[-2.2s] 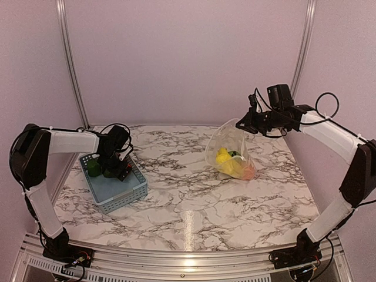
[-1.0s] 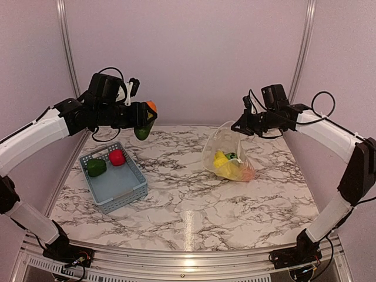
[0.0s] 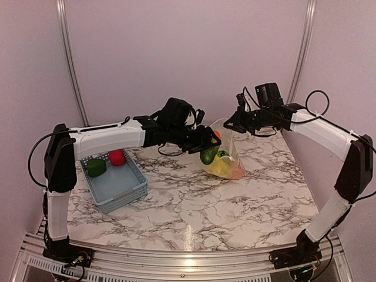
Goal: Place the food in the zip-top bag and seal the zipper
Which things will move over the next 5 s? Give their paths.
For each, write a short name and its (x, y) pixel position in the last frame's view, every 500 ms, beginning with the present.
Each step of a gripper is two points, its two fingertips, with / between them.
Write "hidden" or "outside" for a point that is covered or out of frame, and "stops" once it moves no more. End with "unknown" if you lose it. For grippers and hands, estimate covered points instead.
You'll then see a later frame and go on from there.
green and orange mango: (211, 147) (217, 148) (228, 162) (226, 163) (227, 161) (228, 160) stops
red apple: (117, 157) (117, 157) (117, 157) (117, 157) (117, 157) (117, 157) (117, 157) (117, 157) (116, 158) (114, 153) (124, 139)
robot's left gripper: (209, 148)/(220, 144) (214, 149)/(226, 143) (210, 154)/(227, 141) (206, 134)/(225, 121) (151, 117)/(173, 109) (96, 126)/(115, 124) (86, 149)/(104, 149) (102, 151)/(117, 148) (106, 156)/(120, 154) (108, 155)/(120, 153) (110, 135)/(123, 131)
robot's right gripper: (224, 125)/(224, 125) (220, 127)/(220, 127) (220, 127)/(220, 127) (221, 124)/(221, 124) (223, 124)/(223, 124) (227, 122)/(227, 122) (229, 123)/(229, 123) (232, 125)/(232, 125) stops

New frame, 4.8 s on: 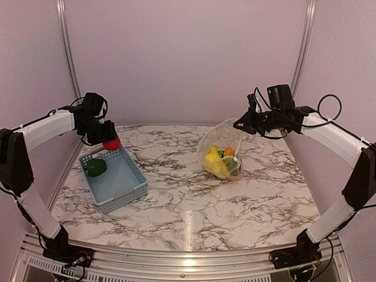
clear zip-top bag: (221, 151) (215, 153) (213, 153) (212, 154) (212, 154) (211, 155) (212, 157) (210, 156) (208, 155) stops
green and orange mango: (231, 161) (228, 162) (226, 163) (224, 163) (224, 163) (223, 165) (221, 167) stops
red apple: (112, 142) (148, 131) (179, 133) (190, 142) (203, 145) (205, 151) stops
yellow bell pepper: (213, 156) (209, 159) (206, 161) (204, 162) (204, 164) (203, 166) (200, 166) (199, 165) stops
yellow bananas: (218, 167) (214, 169) (212, 170) (211, 171) (211, 172) (210, 172) (208, 172) (207, 172) stops
orange fruit: (235, 173) (235, 173) (234, 173) (232, 173) (232, 173) (231, 174) (229, 176) (227, 177) stops
robot's left gripper: (105, 141)/(117, 137) (139, 130)/(152, 127) (172, 128)/(183, 127) (181, 141)/(192, 141) (197, 141)/(210, 145) (197, 149)/(210, 154) (194, 145)/(214, 149) (188, 123)/(211, 126) (142, 129)/(168, 130) (86, 147)/(110, 146) (81, 164)/(102, 161)
robot's right gripper: (234, 125)/(234, 125) (224, 128)/(224, 128) (217, 127)/(217, 127) (215, 127)/(215, 127) stops

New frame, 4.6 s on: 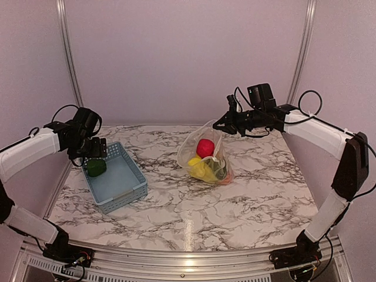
green bell pepper: (96, 167) (97, 167) (98, 167) (103, 167) (105, 167) (105, 167) (106, 166) (106, 163) (146, 132) (193, 130) (208, 150)
robot's left gripper: (81, 153)/(104, 151) (82, 166)/(103, 163) (86, 166)/(106, 164) (106, 166)/(126, 162) (97, 158)/(118, 154) (94, 161)/(115, 156) (96, 165)/(114, 160) (99, 163)/(112, 160) (136, 134)/(148, 129) (194, 131)/(204, 127) (201, 150)/(212, 148)
robot's right gripper: (213, 126)/(213, 126) (214, 128)/(214, 128) (217, 130)/(217, 130) (218, 131)/(218, 131) (218, 131)/(218, 131) (221, 130)/(221, 130) (222, 130)/(222, 130) (223, 129)/(223, 129) (222, 129)/(222, 129) stops

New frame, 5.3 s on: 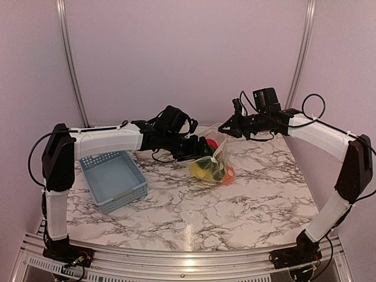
clear zip-top bag: (208, 156) (209, 156) (206, 160) (203, 168) (201, 168) (200, 167) (198, 168) (196, 166) (195, 164) stops
green and orange mango: (217, 169) (217, 169) (217, 171) (212, 176) (207, 172) (210, 172) (211, 174) (210, 174) (209, 172) (209, 172) (205, 172)
red apple: (209, 148) (209, 149) (206, 150) (195, 161) (190, 164) hidden hidden (182, 163) (182, 162) (182, 163) (181, 159)
green bell pepper: (205, 157) (209, 161) (207, 166) (207, 176) (204, 178) (206, 174) (206, 170) (203, 165) (200, 162) (200, 161) (197, 157)
yellow bell pepper: (197, 168) (198, 167) (197, 170) (193, 183) hidden (190, 184) (190, 182) (187, 177) (184, 174) (183, 174) (180, 169)
yellow bananas: (203, 175) (203, 175) (203, 177) (198, 190) (196, 192) (195, 191) (193, 190) (191, 188) (190, 187) stops
orange fruit: (227, 175) (228, 175) (228, 176) hidden hidden (214, 187) (214, 187) (214, 187) (213, 187) (213, 187) (210, 188)
robot's left gripper: (196, 157)/(212, 154) (193, 145)/(212, 144) (179, 137)/(192, 152) (194, 172)/(198, 198) (195, 184)/(195, 203) (195, 183)/(195, 183) (191, 175)/(191, 175) (184, 160)/(184, 160) (183, 155)/(183, 155) (182, 154)/(182, 154) (177, 150)/(177, 150)
robot's right gripper: (219, 130)/(219, 130) (218, 130)/(218, 130) (213, 135)/(213, 135) (208, 137)/(208, 137) (207, 142)/(207, 142) (205, 143)/(208, 145) (221, 140)/(226, 141) (223, 148)/(227, 145) (216, 147)/(219, 143) (211, 148)/(213, 145) (209, 145)/(210, 145)

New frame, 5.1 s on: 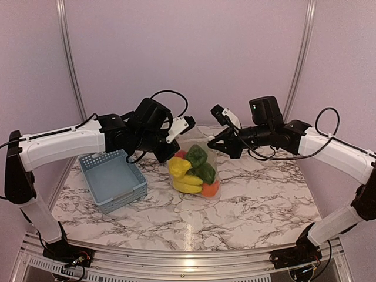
clear zip-top bag: (193, 162) (191, 165) (178, 174) (176, 190) (176, 190) (176, 191) (178, 187) (183, 182) (194, 175) (198, 172) (200, 172)
green and orange mango: (204, 172) (207, 169) (196, 178) (196, 186) (196, 187) (196, 187) (198, 184) (202, 179) (214, 173) (218, 172) (219, 172)
red apple: (180, 159) (180, 165) (164, 179) (162, 196) (162, 196) (162, 196) (164, 194) (168, 187) (177, 181) (181, 178) (183, 178)
green bell pepper: (196, 156) (193, 160) (179, 169) (177, 185) (176, 186) (177, 187) (178, 183) (184, 177) (197, 166) (202, 162) (203, 162)
yellow bell pepper: (179, 167) (181, 175) (169, 188) (175, 204) (175, 204) (175, 204) (178, 201) (181, 195) (193, 184) (198, 181) (199, 181)
yellow bananas: (187, 184) (195, 187) (183, 200) (189, 212) (189, 212) (190, 212) (192, 208) (195, 203) (199, 197) (202, 195) (203, 195)
orange fruit: (210, 188) (217, 182) (208, 192) (207, 197) (206, 197) (207, 197) (209, 193) (214, 188) (220, 185) (222, 184) (224, 184)
robot's left gripper: (177, 146)/(177, 146) (181, 119)/(191, 132) (177, 112)/(186, 128) (182, 140)/(186, 152) (187, 145)/(190, 154) (186, 148)/(189, 156) (188, 151)/(189, 153) (189, 151)/(189, 152) (184, 156)/(184, 157) (177, 162)/(177, 163) (173, 166)/(174, 167)
robot's right gripper: (209, 144)/(210, 144) (214, 141)/(214, 140) (188, 148)/(188, 148) (187, 159)/(187, 159) (186, 159)/(186, 159) (188, 159)/(188, 159) (190, 158)/(190, 158) (197, 151)/(197, 151) (219, 139)/(219, 139) (225, 138)/(225, 138) (227, 138)/(227, 138)

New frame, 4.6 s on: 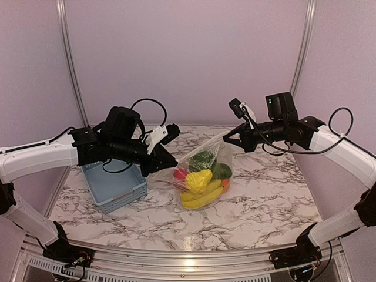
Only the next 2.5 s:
clear zip-top bag: (199, 172) (200, 172) (195, 178) (197, 161) (196, 179) (198, 197)
green and orange mango: (218, 172) (219, 172) (213, 176) (211, 166) (200, 170) (206, 185)
red apple: (182, 178) (183, 178) (178, 183) (178, 157) (180, 171) (187, 187)
green bell pepper: (202, 162) (204, 163) (200, 167) (204, 152) (207, 176) (213, 206)
yellow bell pepper: (198, 181) (199, 181) (196, 185) (196, 163) (189, 187) (191, 208)
yellow bananas: (202, 195) (204, 195) (196, 201) (186, 179) (192, 189) (194, 191)
orange fruit: (223, 184) (225, 184) (217, 190) (206, 182) (195, 170) (214, 180)
robot's left gripper: (176, 163)/(176, 164) (173, 166)/(174, 167) (173, 166)/(173, 167) (185, 138)/(186, 139) (176, 182)/(179, 190) (157, 122)/(174, 138)
robot's right gripper: (225, 138)/(225, 138) (227, 138)/(227, 138) (225, 138)/(228, 136) (225, 106)/(232, 103) (223, 110)/(231, 108) (227, 103)/(240, 103)

